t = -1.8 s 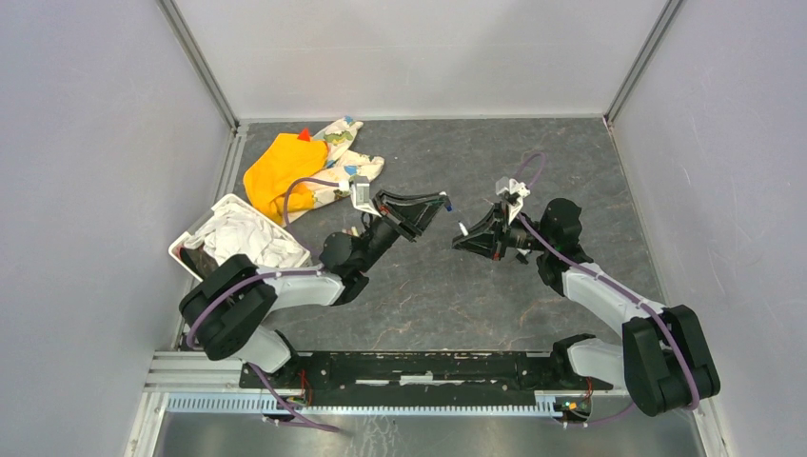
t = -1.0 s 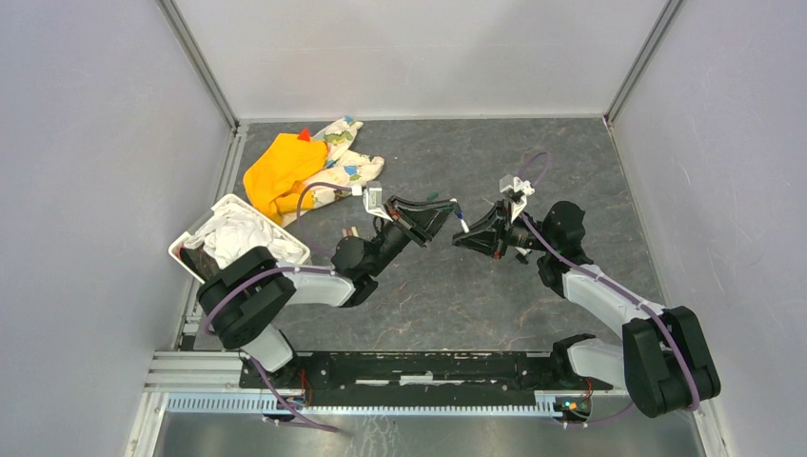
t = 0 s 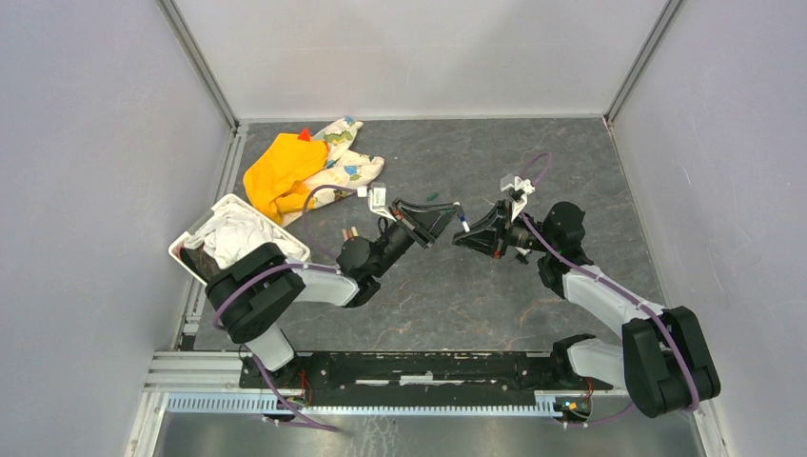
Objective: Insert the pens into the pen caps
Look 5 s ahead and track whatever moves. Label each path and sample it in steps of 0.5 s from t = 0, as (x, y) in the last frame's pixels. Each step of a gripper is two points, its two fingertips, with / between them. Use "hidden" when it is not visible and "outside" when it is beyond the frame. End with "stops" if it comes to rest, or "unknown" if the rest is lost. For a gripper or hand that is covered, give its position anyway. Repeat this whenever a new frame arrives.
blue pen cap: (460, 213) (464, 218) (464, 218) (464, 217) (465, 218) (465, 218) (466, 220) (469, 227) (471, 234) stops
white pen with blue tip: (468, 231) (470, 235) (470, 234) (470, 234) (470, 234) (470, 234) (471, 235) (474, 241) (476, 247) stops
robot's left gripper: (459, 205)/(460, 206) (464, 211)/(465, 212) (466, 214)/(469, 217) (456, 210)/(465, 222) (459, 197)/(474, 211) (470, 202)/(478, 209) (475, 207)/(475, 207) (480, 219)/(480, 219) (486, 228)/(486, 228) (485, 234)/(485, 234) (487, 238)/(487, 238)
robot's right gripper: (453, 238)/(454, 237) (456, 243)/(456, 242) (456, 241)/(456, 240) (456, 240)/(456, 239) (456, 240)/(456, 239) (456, 241)/(456, 240) (456, 241)/(456, 240) (458, 249)/(458, 248) (462, 256)/(462, 255) (463, 260)/(463, 259) (464, 265)/(464, 264)

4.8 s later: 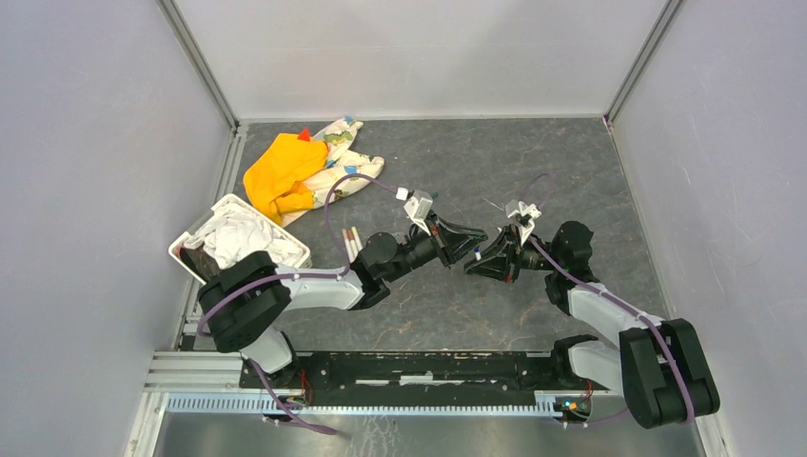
blue pen cap: (475, 245) (474, 228) (469, 221) (466, 221) (466, 222) (451, 227) (434, 231) hidden hidden hidden hidden
white pen with blue tip: (479, 258) (477, 242) (474, 236) (471, 236) (471, 238) (456, 243) (421, 253) (380, 260) (372, 249) stops
robot's left gripper: (488, 238)/(488, 238) (479, 232)/(484, 236) (454, 226)/(465, 238) (467, 220)/(476, 229) (472, 221)/(474, 222) (463, 225)/(465, 226) (409, 240)/(411, 240) (376, 242)/(378, 241) (364, 231)/(366, 231) (358, 235)/(363, 233) (365, 227)/(374, 224)
robot's right gripper: (464, 265)/(464, 264) (462, 247)/(462, 246) (459, 241)/(460, 239) (457, 244)/(457, 243) (456, 244)/(456, 243) (454, 252)/(457, 229) (462, 246)/(467, 220) (465, 244)/(472, 219) stops

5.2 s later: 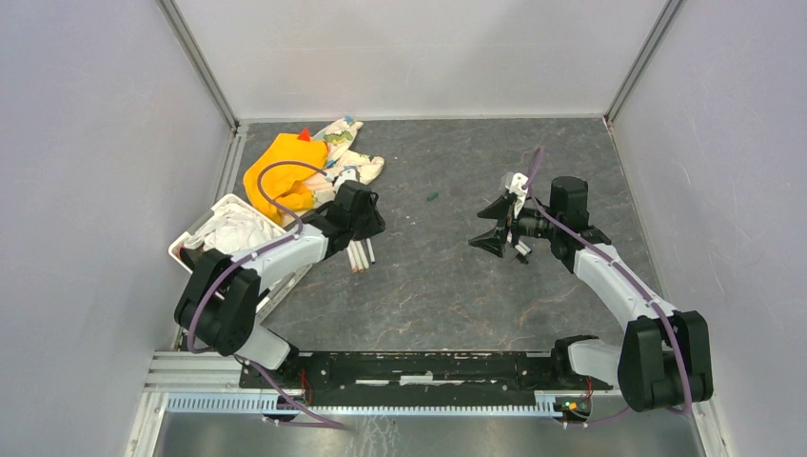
white pen with green tip: (512, 241) (512, 241) (512, 241) (512, 241) (512, 241) (511, 242) (509, 242) (497, 236) (483, 229) (470, 234) (469, 234)
robot's left gripper: (371, 227)/(382, 223) (394, 228)/(412, 225) (396, 200)/(411, 210) (396, 205)/(410, 214) (397, 207)/(412, 215) (397, 209)/(412, 217) (397, 210)/(411, 217) (404, 217)/(415, 224) (435, 234)/(443, 239) (454, 224)/(463, 226) (468, 224)/(471, 224)
robot's right gripper: (470, 241)/(478, 215) (480, 235)/(492, 209) (497, 232)/(508, 215) (506, 239)/(513, 231) (509, 243)/(514, 238) (511, 246)/(516, 241) (510, 245)/(512, 243) (504, 243)/(505, 241) (487, 228)/(488, 226) (470, 236)/(470, 234) (468, 237)/(468, 235)

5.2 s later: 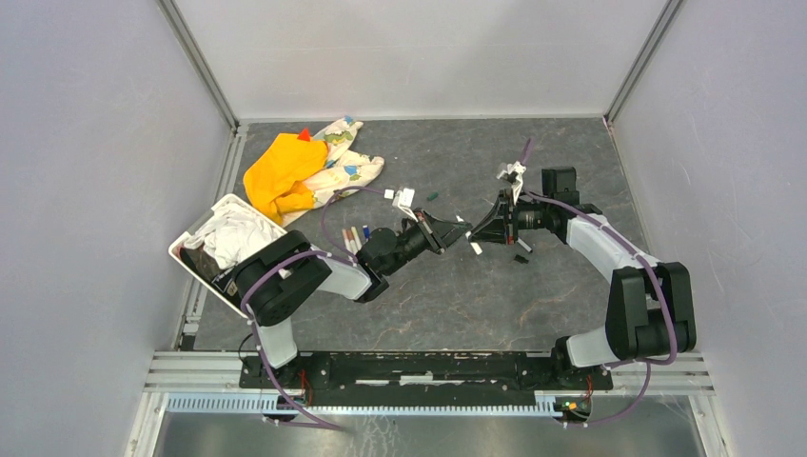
white pen with green tip: (469, 235) (470, 233) (472, 230) (474, 229) (478, 226) (487, 224) (490, 222) stops
robot's left gripper: (470, 224)/(470, 224) (472, 218)/(472, 218) (474, 220)/(474, 220) (470, 218)/(473, 219) (427, 200)/(442, 201) (424, 195)/(438, 201) (427, 189)/(438, 195) (427, 193)/(435, 197) (432, 201)/(432, 201) (425, 265)/(425, 265) (418, 255)/(424, 262)

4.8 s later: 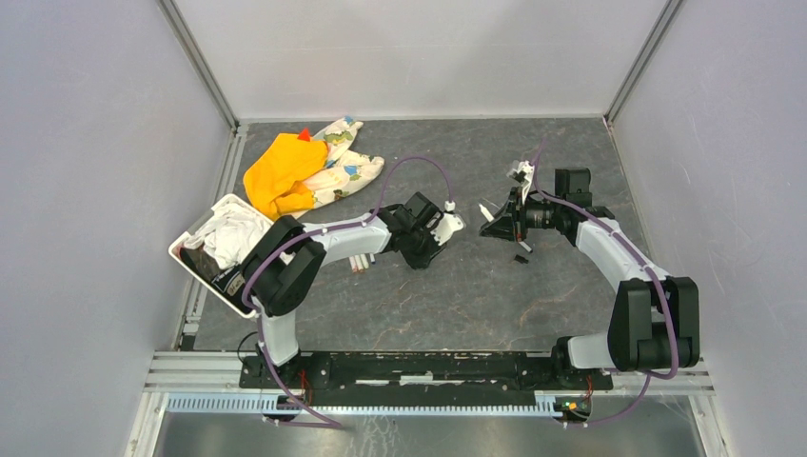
robot's left gripper: (422, 260)/(426, 265) (421, 240)/(426, 245) (427, 279)/(427, 279) (423, 269)/(423, 269) (415, 250)/(415, 250) (406, 238)/(406, 238) (372, 209)/(402, 208) (409, 244)/(423, 241) (410, 261)/(422, 259) (414, 258)/(423, 256) (414, 254)/(419, 253)

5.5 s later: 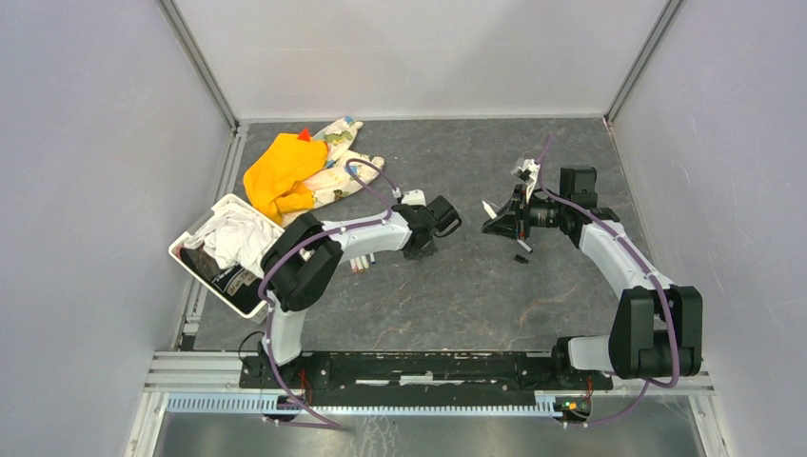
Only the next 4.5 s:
white pen with green tip: (496, 217) (496, 216) (496, 215) (480, 234) (453, 268) (448, 277) (442, 277) stops
robot's right gripper: (483, 227)/(484, 225) (483, 227)/(484, 224) (483, 225)/(483, 223) (473, 234)/(474, 232) (444, 281)/(445, 279) (436, 289)/(438, 288) (432, 287)/(433, 287) stops

